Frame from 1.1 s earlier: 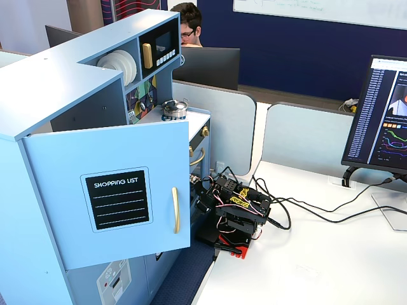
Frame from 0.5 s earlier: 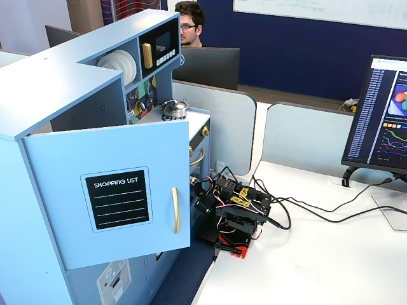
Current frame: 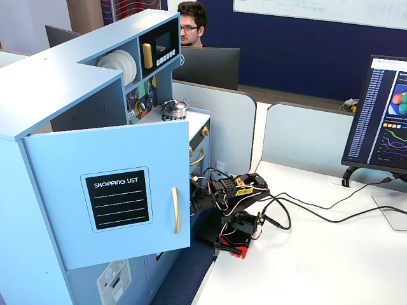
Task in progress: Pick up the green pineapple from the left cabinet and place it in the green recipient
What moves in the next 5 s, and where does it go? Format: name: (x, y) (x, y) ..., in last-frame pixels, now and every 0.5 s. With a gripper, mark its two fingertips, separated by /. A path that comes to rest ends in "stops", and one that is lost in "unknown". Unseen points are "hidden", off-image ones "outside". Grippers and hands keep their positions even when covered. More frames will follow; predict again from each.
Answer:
black robot gripper: (166, 210)/(168, 207) (156, 205)/(159, 199) (146, 199)/(151, 191) (136, 196)/(142, 186) (127, 194)/(134, 182) (121, 193)/(127, 182) (121, 191)/(125, 184) (146, 179)/(150, 171) (152, 149)/(156, 142) (130, 123)/(136, 117) (123, 125)/(129, 118)

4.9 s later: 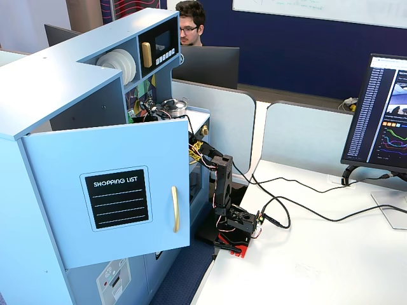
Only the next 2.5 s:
black robot gripper: (123, 124)/(128, 118) (121, 130)/(129, 118) (151, 142)/(157, 132) (160, 168)/(165, 161) (169, 195)/(172, 191) (175, 211)/(177, 208)

